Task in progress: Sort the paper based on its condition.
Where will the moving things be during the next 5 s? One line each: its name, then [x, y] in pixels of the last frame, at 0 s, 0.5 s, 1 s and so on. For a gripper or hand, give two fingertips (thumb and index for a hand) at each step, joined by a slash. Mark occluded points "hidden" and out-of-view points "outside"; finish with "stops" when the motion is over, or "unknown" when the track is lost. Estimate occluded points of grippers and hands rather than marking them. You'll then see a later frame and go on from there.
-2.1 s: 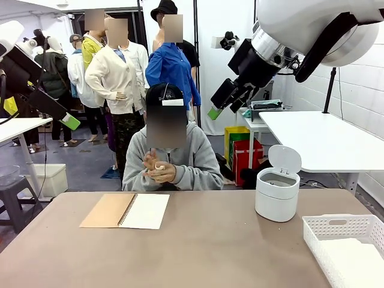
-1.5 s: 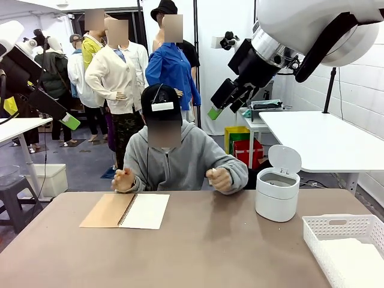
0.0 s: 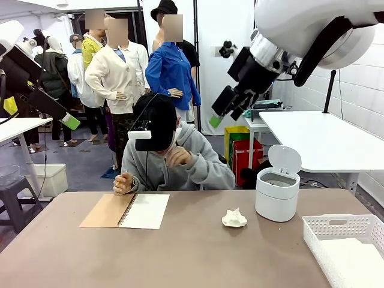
crumpled white paper: [234, 218] [234, 218] [234, 218] [234, 218] [234, 218] [234, 218] [234, 217] [232, 217] [230, 218] [235, 204] [243, 182]
brown spiral notebook: [127, 211] [127, 211] [127, 211] [127, 211] [128, 210] [128, 206] [128, 205] [128, 205] [128, 205] [135, 196] [148, 182]
orange pencil: [121, 179] [120, 180] [120, 181] [130, 186] [140, 191] [141, 187] [140, 186] [140, 186] [137, 183] [137, 180] [139, 178]
hand on the left: [127, 176]/[125, 181] [126, 176]/[124, 181] [125, 175]/[123, 180] [139, 185]/[136, 189] [150, 191]/[146, 196] [148, 188]/[146, 195] [148, 186]/[145, 193] [149, 185]/[145, 193] [145, 179]/[142, 186] [144, 173]/[144, 180] [147, 170]/[150, 176]
hand on the right: [173, 152]/[168, 160] [167, 146]/[162, 155] [175, 152]/[172, 158] [169, 179]/[165, 187] [165, 190]/[161, 199] [165, 186]/[161, 195] [161, 182]/[161, 193] [162, 181]/[160, 194] [163, 185]/[160, 194] [168, 183]/[163, 191] [176, 177]/[169, 184]
robot's right gripper: [232, 121]/[212, 127] [235, 157]/[218, 167] [233, 186]/[220, 200] [238, 194]/[226, 212] [238, 194]/[226, 212] [236, 209]/[227, 229] [234, 208]/[227, 228] [234, 214]/[227, 232] [233, 217]/[228, 228] [228, 214]/[227, 216] [234, 180]/[233, 181]

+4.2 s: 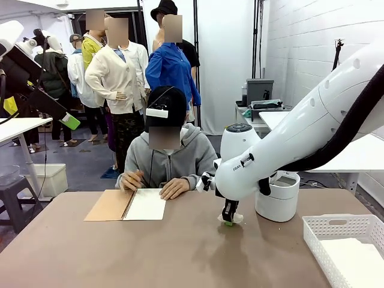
crumpled white paper: [230, 217] [238, 195] [246, 173] [254, 151] [268, 157] [274, 160] [274, 161] [273, 159] [274, 154] [275, 146] [275, 149]
brown spiral notebook: [128, 205] [140, 191] [153, 177] [165, 163] [165, 169] [155, 183] [150, 194] [149, 196] [146, 203] [146, 208] [146, 208]
orange pencil: [136, 181] [138, 179] [140, 177] [142, 175] [138, 176] [134, 179] [139, 185] [137, 181] [126, 175] [115, 177] [118, 181]
hand on the left: [142, 175]/[140, 182] [145, 172]/[146, 178] [148, 169]/[152, 175] [151, 167]/[158, 172] [147, 169]/[152, 175] [144, 174]/[145, 181] [151, 182]/[147, 193] [144, 178]/[139, 190] [131, 172]/[127, 180] [116, 176]/[119, 184] [120, 180]/[122, 187]
hand on the right: [163, 186]/[160, 194] [171, 180]/[166, 188] [179, 175]/[172, 182] [187, 169]/[178, 176] [180, 173]/[170, 176] [171, 175]/[160, 186] [165, 174]/[154, 189] [164, 178]/[157, 186] [168, 181]/[161, 193] [177, 185]/[170, 200] [177, 185]/[170, 200]
robot's right gripper: [231, 218]/[228, 225] [227, 203]/[226, 204] [238, 169]/[237, 170] [252, 157]/[251, 157] [269, 162]/[268, 163] [277, 165]/[273, 168] [283, 160]/[270, 168] [286, 154]/[271, 166] [286, 148]/[270, 160] [287, 140]/[271, 152] [291, 146]/[275, 158]

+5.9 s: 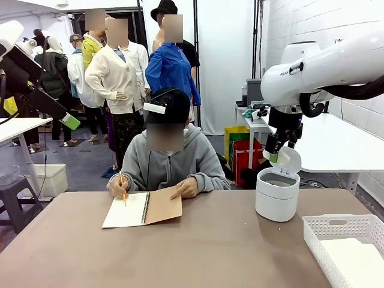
crumpled white paper: [277, 155] [281, 159] [281, 160] [258, 166] [234, 192] [229, 197] stops
orange pencil: [123, 189] [125, 189] [123, 187] [124, 188] [126, 187] [127, 186] [127, 187] [125, 189] [118, 192] [111, 195] [106, 198]
hand on the left: [127, 185]/[125, 194] [128, 185]/[127, 193] [126, 184]/[125, 193] [127, 184]/[126, 193] [129, 183]/[128, 191] [130, 183]/[129, 190] [130, 184]/[130, 192] [128, 186]/[128, 194] [122, 192]/[123, 199] [116, 198]/[117, 204] [111, 203]/[112, 208]
hand on the right: [177, 185]/[170, 199] [177, 185]/[170, 199] [177, 185]/[170, 199] [177, 185]/[170, 199] [177, 185]/[170, 199] [177, 185]/[170, 199] [177, 185]/[170, 199] [176, 186]/[170, 200] [173, 189]/[168, 201] [170, 193]/[167, 203] [167, 196]/[166, 204]
robot's right gripper: [291, 153]/[274, 162] [294, 155]/[278, 166] [298, 157]/[281, 167] [270, 142]/[253, 146] [277, 142]/[263, 146] [261, 132]/[248, 139] [236, 152]/[224, 163] [235, 183]/[224, 194] [234, 194]/[224, 207] [232, 195]/[222, 209] [231, 199]/[224, 209]

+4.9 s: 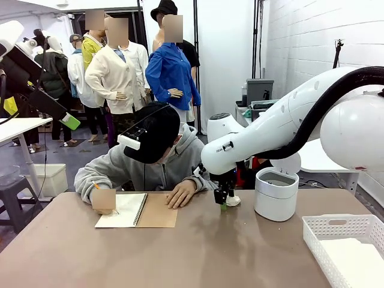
crumpled white paper: [229, 197] [229, 198] [231, 186] [235, 171] [253, 166] [271, 161] [281, 158] hidden hidden hidden hidden
orange pencil: [106, 198] [106, 197] [105, 198] [106, 197] [109, 196] [112, 194] [113, 193] [111, 194] stops
hand on the left: [112, 203]/[112, 208] [111, 201]/[113, 208] [110, 202]/[112, 208] [110, 201]/[113, 207] [114, 199]/[116, 206] [117, 198]/[120, 204] [118, 197]/[121, 203] [116, 197]/[119, 203] stops
robot's right gripper: [231, 198]/[223, 210] [229, 201]/[226, 205] [228, 190]/[228, 190] [231, 168]/[231, 168] [259, 155]/[259, 155] [273, 158]/[273, 159] [282, 155]/[277, 161] [284, 150]/[273, 162] [284, 146]/[271, 159] stops

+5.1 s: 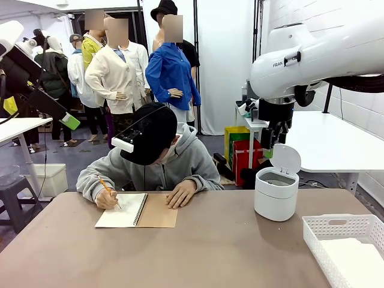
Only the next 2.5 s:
orange pencil: [109, 193] [110, 192] [111, 191] [112, 191] [110, 191] [96, 188]
hand on the left: [115, 196]/[117, 203] [116, 195]/[118, 201] [117, 195]/[119, 201] [118, 195]/[120, 201] [116, 195]/[118, 201] [104, 193]/[105, 200]

